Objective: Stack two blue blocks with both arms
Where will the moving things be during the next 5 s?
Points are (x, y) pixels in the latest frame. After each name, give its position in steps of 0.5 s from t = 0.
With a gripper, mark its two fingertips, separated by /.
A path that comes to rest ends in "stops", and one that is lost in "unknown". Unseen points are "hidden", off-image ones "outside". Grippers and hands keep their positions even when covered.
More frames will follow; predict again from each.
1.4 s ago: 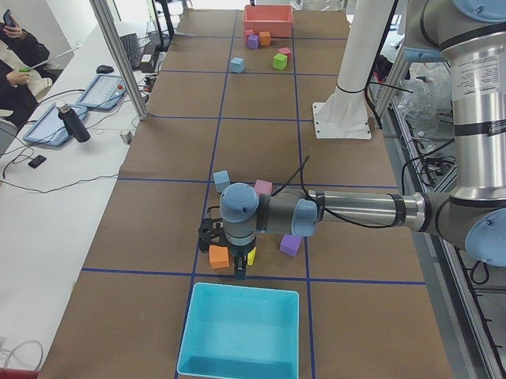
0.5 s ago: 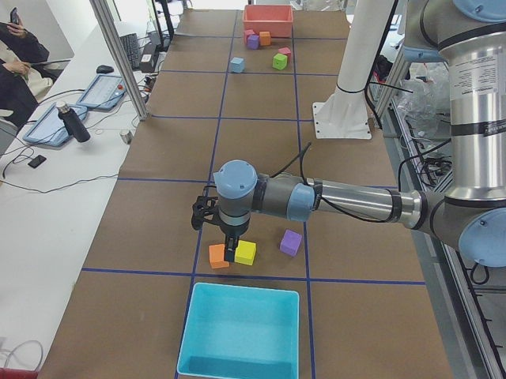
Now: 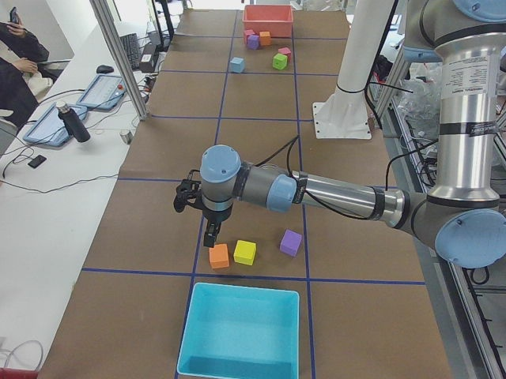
light blue block: (237, 65) (237, 65) (237, 65) (237, 65) (237, 65) (237, 65) (240, 73) (244, 88) (247, 100) (250, 109) (252, 114)
robot's left gripper: (211, 243)/(219, 217) (211, 243)/(219, 217) (211, 244)/(219, 218) (212, 245)/(220, 218) (212, 245)/(220, 218) (212, 245)/(220, 219) (212, 246)/(220, 220) (213, 247)/(221, 221) (215, 249)/(222, 223) stops
robot's right gripper: (242, 3)/outside (230, 22)/(230, 16) (230, 50)/(233, 42) (230, 63)/(234, 55) (234, 68)/(237, 60) (236, 71)/(238, 65) (231, 71)/(232, 67) (240, 90)/(239, 85) (249, 108)/(248, 102) (251, 119)/(251, 112) (251, 121)/(252, 114)

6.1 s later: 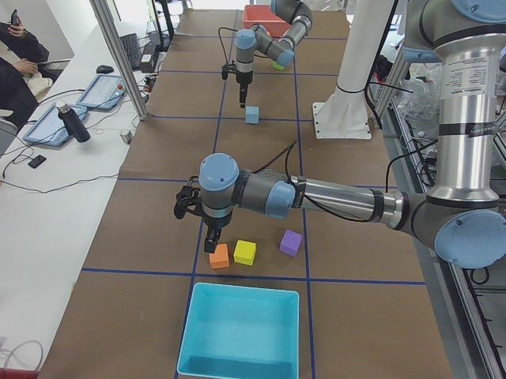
light blue block: hidden hidden (222, 182) (222, 182) (222, 182) (222, 182) (222, 182) (222, 182) (223, 172) (225, 150) (227, 128)
robot's left gripper: (212, 249)/(220, 222) (198, 213)/(209, 190) (208, 190)/(212, 167) (221, 179)/(221, 158) (229, 174)/(226, 158) (225, 180)/(222, 164) (224, 183)/(223, 167) (223, 190)/(222, 174) (222, 189)/(222, 177) (221, 169)/(221, 160) (221, 135)/(222, 126)
robot's right gripper: (242, 109)/(243, 99) (220, 76)/(223, 67) (216, 45)/(216, 36) (230, 15)/(226, 7) (239, 10)/(236, 2) (239, 10)/(236, 2) (239, 10)/(236, 2) stops

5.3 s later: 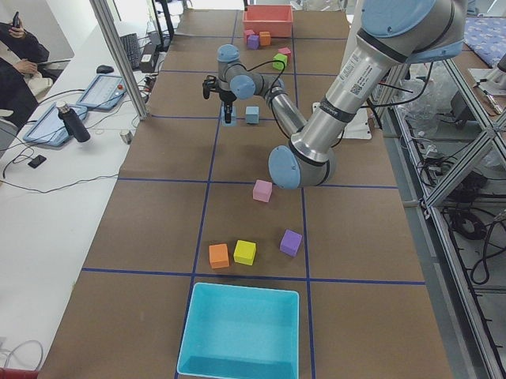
light blue block: (229, 117) (237, 110) (245, 104) (251, 100) (251, 102) stops
robot's left gripper: (229, 122)/(229, 114) (243, 110)/(243, 103) (249, 107)/(250, 100) (250, 108)/(251, 101) (250, 109)/(251, 102) (250, 110)/(251, 104) (250, 111)/(251, 104) (251, 111)/(252, 104) (251, 110)/(252, 104) (252, 110)/(253, 104) (251, 109)/(254, 98)

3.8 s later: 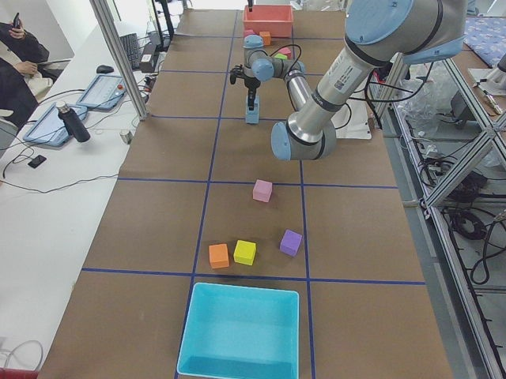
robot's left gripper: (251, 110)/(252, 104) (251, 110)/(253, 104) (252, 111)/(253, 102) (249, 103)/(251, 91) (240, 111)/(244, 98) (217, 150)/(227, 134) (206, 220)/(218, 198) (215, 274)/(223, 245) (228, 270)/(234, 241) (225, 266)/(233, 238) (231, 274)/(237, 245)

